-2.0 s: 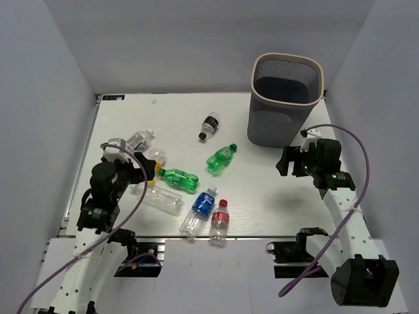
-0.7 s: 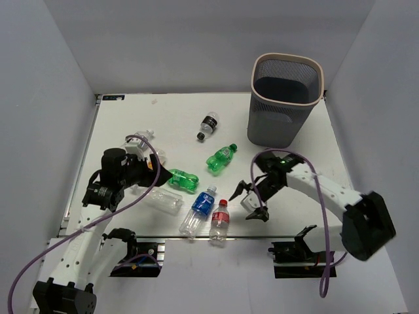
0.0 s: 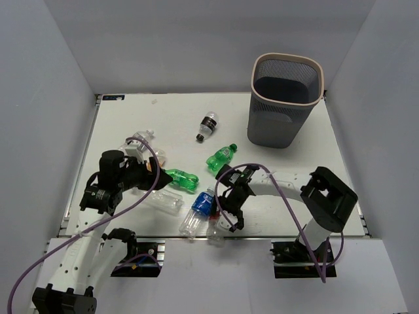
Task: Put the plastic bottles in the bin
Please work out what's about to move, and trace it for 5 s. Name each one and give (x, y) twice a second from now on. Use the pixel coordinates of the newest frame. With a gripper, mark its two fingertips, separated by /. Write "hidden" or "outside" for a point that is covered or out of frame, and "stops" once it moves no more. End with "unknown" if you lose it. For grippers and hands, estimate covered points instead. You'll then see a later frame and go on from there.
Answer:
red-label clear bottle: (217, 223) (219, 224) (235, 170) (249, 83) (268, 103) (275, 116) stops
blue-label clear bottle: (198, 212) (196, 212) (197, 213) (198, 213) (197, 213) (199, 208) (225, 173) (260, 86) (274, 68) (274, 66) (283, 108)
robot's left gripper: (159, 177)/(172, 178) (166, 175)/(178, 178) (182, 176)/(193, 179) (195, 180)/(206, 188) (201, 192)/(215, 203) (201, 200)/(216, 213) (235, 166)/(245, 174) (262, 65)/(275, 71) (272, 51)/(284, 53) (265, 49)/(278, 48) (254, 56)/(276, 58)
robot's right gripper: (226, 224)/(209, 216) (228, 227)/(213, 219) (240, 191)/(238, 174) (236, 86)/(250, 72) (266, 81)/(287, 71) (279, 92)/(299, 85) (291, 113)/(291, 113) (295, 140)/(295, 140) (284, 177)/(284, 177) (279, 187)/(287, 177) (265, 186)/(269, 165)

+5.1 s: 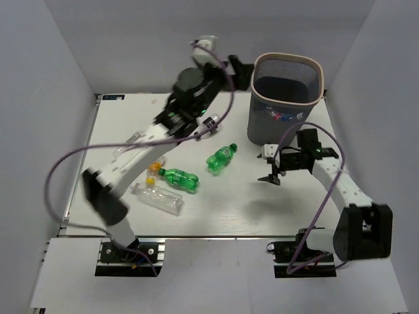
green bottle: (221, 158) (221, 159) (223, 160) (228, 161) (225, 111) (272, 82) (277, 114) stops
unlabelled clear bottle: (158, 198) (158, 198) (158, 198) (158, 198) (158, 198) (158, 198) (158, 198) hidden hidden (241, 77) (280, 36)
yellow-capped small bottle: (155, 166) (155, 166) (155, 166) (155, 166) (155, 166) (155, 166) (156, 163) (162, 150) hidden hidden (163, 150)
robot's left gripper: (227, 62)/(252, 64) (160, 179)/(181, 169) (151, 196)/(171, 182) (154, 203)/(174, 191) (155, 206)/(175, 194) (157, 206)/(176, 194) (156, 206)/(174, 192) (161, 204)/(175, 195) (172, 157)/(186, 148) (255, 85)/(269, 87) (280, 55)/(293, 58)
robot's right gripper: (257, 179)/(257, 158) (223, 161)/(213, 143) (220, 171)/(208, 158) (224, 171)/(216, 160) (212, 116)/(214, 98) (265, 67)/(280, 58) (271, 76)/(290, 66) (267, 120)/(271, 113) (263, 177)/(265, 167) (264, 204)/(267, 185) (263, 205)/(267, 187)

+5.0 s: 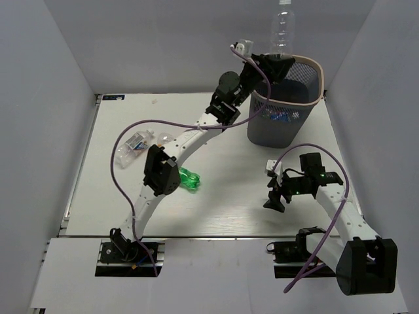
green bottle: (181, 177) (181, 177) (181, 177) (181, 177) (181, 177) (188, 166) (229, 98) (265, 76) (282, 107) (288, 114) (288, 114)
unlabelled clear bottle: (282, 34) (286, 79) (272, 92) stops
yellow-capped small bottle: (163, 150) (163, 150) (163, 150) (163, 150) (163, 150) (163, 150) (163, 150) hidden (163, 150) (169, 145) (198, 98)
robot's left gripper: (280, 55)/(293, 58) (275, 66)/(292, 67) (249, 31)/(271, 32) (151, 120)/(175, 110) (130, 158)/(152, 146) (138, 166)/(156, 158) (149, 170)/(172, 167) (150, 154)/(172, 153) (149, 150)/(169, 151) (160, 147)/(172, 148) (193, 97)/(205, 99)
robot's right gripper: (263, 205)/(267, 187) (257, 200)/(262, 181) (233, 189)/(235, 171) (200, 187)/(204, 173) (180, 180)/(190, 167) (187, 180)/(193, 171) (219, 101)/(229, 91) (272, 71)/(287, 68) (272, 87)/(292, 79) (267, 120)/(284, 109) (264, 156)/(264, 156)

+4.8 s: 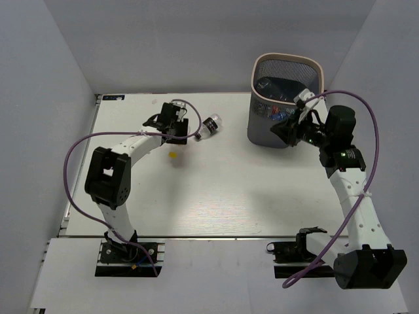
yellow-capped small bottle: (175, 139) (222, 54) (256, 64) (274, 102) (271, 105) (270, 107) (270, 107) (270, 107) hidden (270, 107) (270, 107)
black-label small bottle: (208, 126) (208, 126) (208, 126) (208, 126) (208, 126) (208, 126) hidden hidden (225, 123) (264, 86) hidden
robot's left gripper: (173, 139)/(185, 140) (220, 51)/(231, 54) (262, 57)/(267, 58) (266, 60)/(277, 60) (170, 76)/(195, 72) (138, 162)/(161, 153) (136, 167)/(158, 157) (134, 169)/(157, 159) (139, 159)/(162, 152) (130, 136)/(154, 132) (129, 130)/(151, 131)
robot's right gripper: (270, 128)/(272, 126) (263, 175)/(263, 175) (264, 188)/(264, 188) (261, 195)/(265, 179) (237, 166)/(234, 147) (215, 133)/(206, 116) (216, 132)/(204, 119) (216, 138)/(208, 131) (219, 144)/(212, 133) (243, 83)/(251, 70) (269, 82)/(286, 67)

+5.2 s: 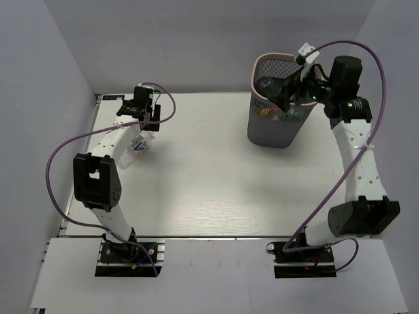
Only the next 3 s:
white-label clear bottle: (135, 148) (135, 148) (139, 151) (185, 97) (241, 60) (267, 77) (272, 98)
robot's left gripper: (128, 125)/(149, 128) (131, 137)/(150, 143) (134, 147)/(148, 151) (183, 84)/(194, 88) (253, 46)/(258, 55) (266, 50)/(272, 53) (269, 56)/(282, 59)
robot's right gripper: (268, 96)/(283, 80) (272, 125)/(286, 109) (271, 139)/(284, 123) (270, 174)/(271, 173) (268, 191)/(269, 189) (267, 199)/(268, 196) (265, 203)/(271, 185)

